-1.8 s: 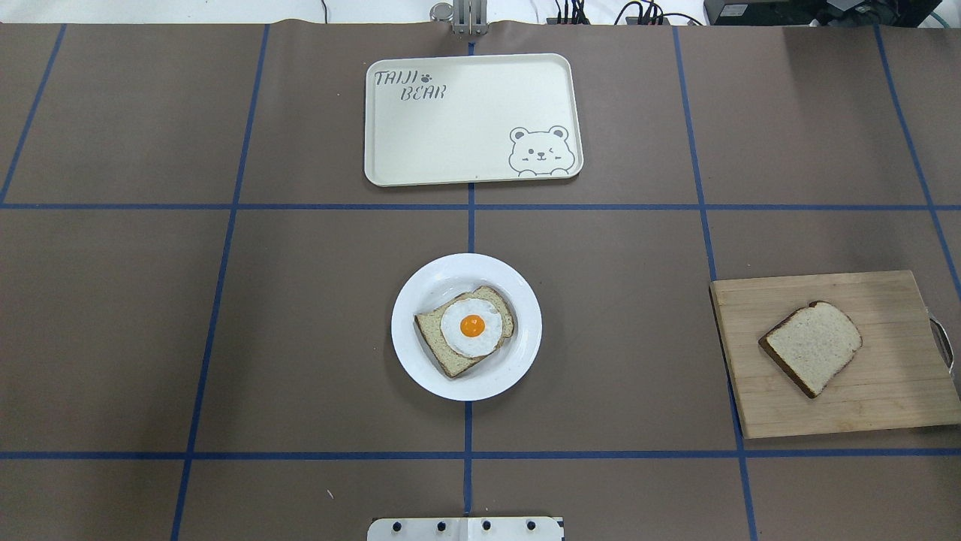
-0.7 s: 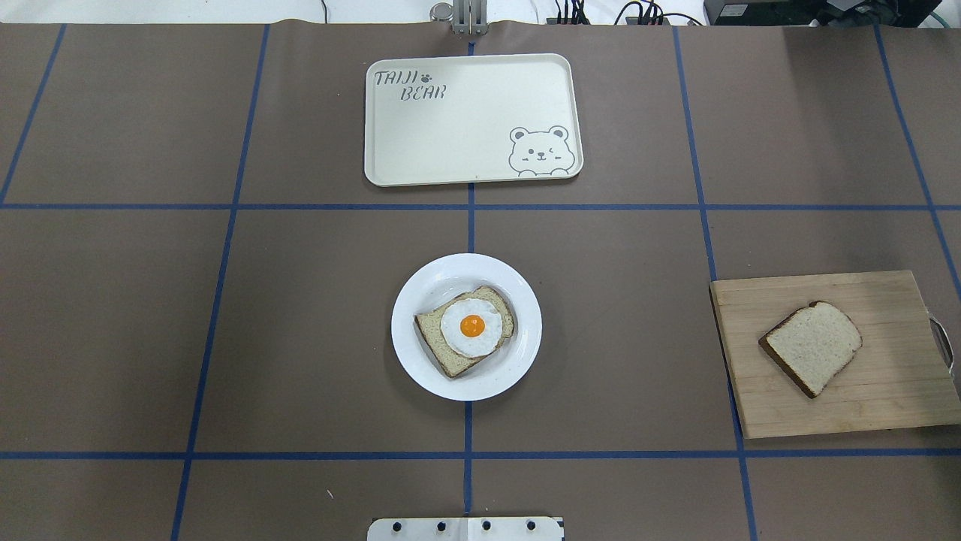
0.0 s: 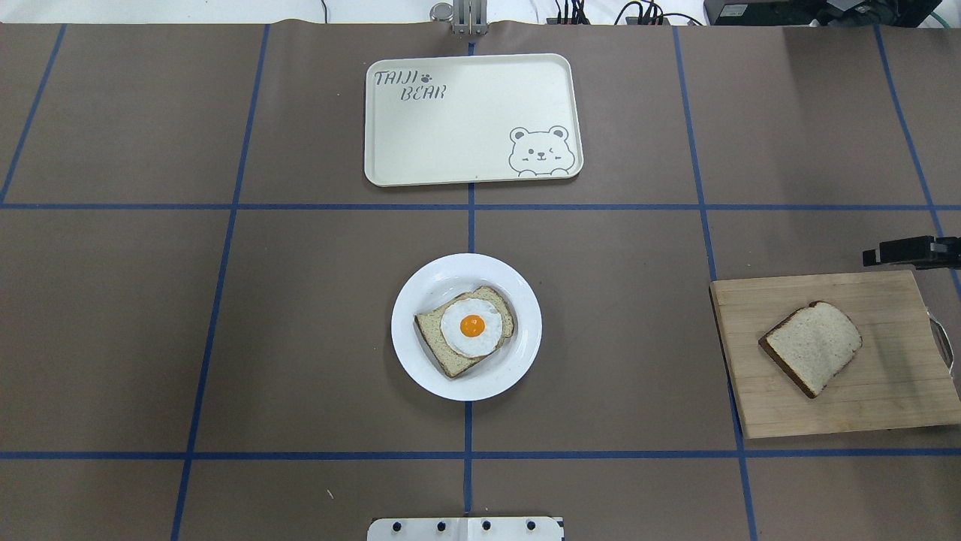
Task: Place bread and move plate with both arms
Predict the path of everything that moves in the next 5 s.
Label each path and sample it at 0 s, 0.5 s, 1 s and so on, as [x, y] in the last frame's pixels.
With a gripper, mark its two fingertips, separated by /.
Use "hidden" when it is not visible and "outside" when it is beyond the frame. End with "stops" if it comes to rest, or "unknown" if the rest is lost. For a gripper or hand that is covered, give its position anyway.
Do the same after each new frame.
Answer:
plain bread slice: [812, 347] [812, 347] [812, 347] [812, 347] [810, 348] [811, 350] [816, 342] [815, 326] [723, 283] [608, 261] [486, 312]
robot's right gripper: [866, 260]/[915, 263] [849, 301]/[889, 294] [835, 320]/[863, 314] [836, 327]/[857, 322] [838, 330]/[850, 326] [847, 332]/[850, 332] [861, 331]/[863, 331] [871, 310]/[872, 310] [808, 251]/[809, 252] [661, 240]/[662, 240] [530, 300]/[532, 299]

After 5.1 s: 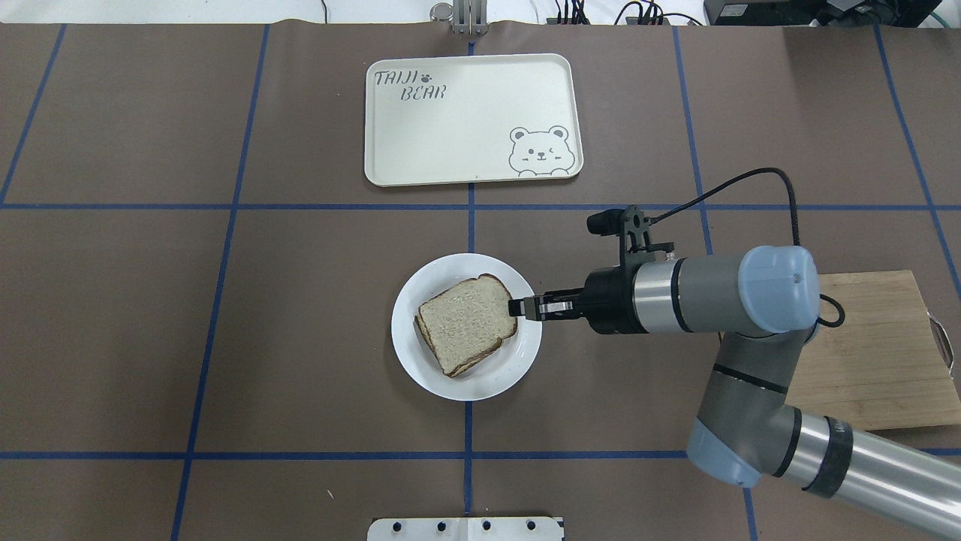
plain bread slice: [467, 322] [442, 331] [448, 327] [456, 321] stops
robot's left gripper: outside outside outside outside outside outside [0, 152]/[42, 165] [181, 224]/[217, 219] [289, 309]/[323, 296] [357, 358]/[390, 346] [402, 356]/[423, 345]
robot's right gripper: [515, 307]/[517, 306] [483, 317]/[485, 317] [490, 313]/[492, 312] [503, 304]/[506, 303] [526, 272]/[560, 266] [638, 195]/[685, 198] [841, 191]/[893, 184] outside outside stops

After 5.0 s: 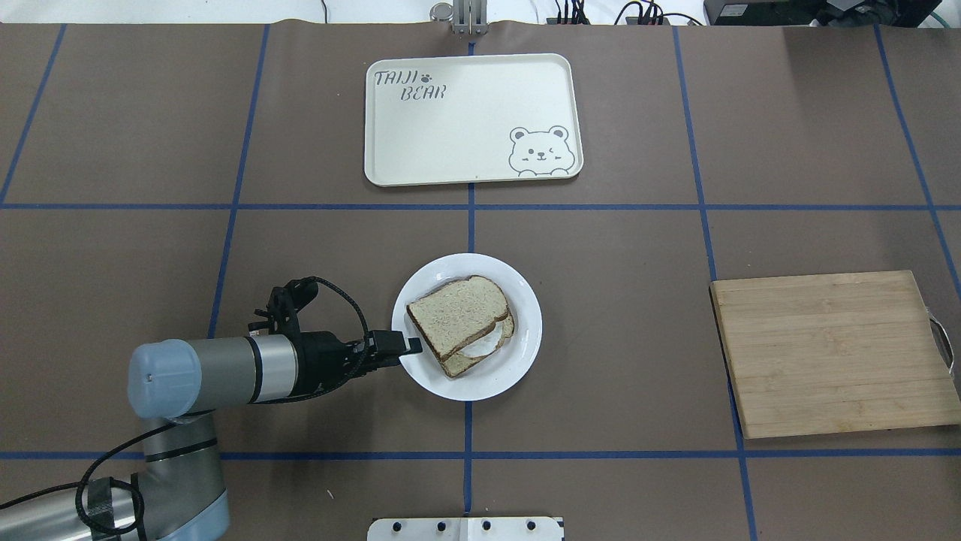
plain bread slice: [456, 317] [459, 316] [460, 313] [474, 313] [480, 258] [479, 191] [455, 99] stops
white round plate: [466, 326] [468, 326] [470, 326] [479, 323] [487, 270] [488, 202] [464, 109] stops
bread slice with egg: [464, 332] [467, 331] [467, 331] [478, 329] [485, 276] [487, 210] [464, 117] stops
fried egg: [471, 326] [474, 326] [475, 325] [485, 326] [493, 271] [495, 202] [470, 109] stops
robot's left gripper: [400, 357]/[421, 346] [412, 355]/[430, 344] [416, 354]/[432, 345] [429, 348]/[430, 348] [444, 335]/[445, 334] [451, 235]/[452, 234] [439, 147]/[440, 145] [450, 144]/[452, 141] [415, 176]/[439, 153] [309, 180]/[358, 164] [105, 160]/[164, 177]

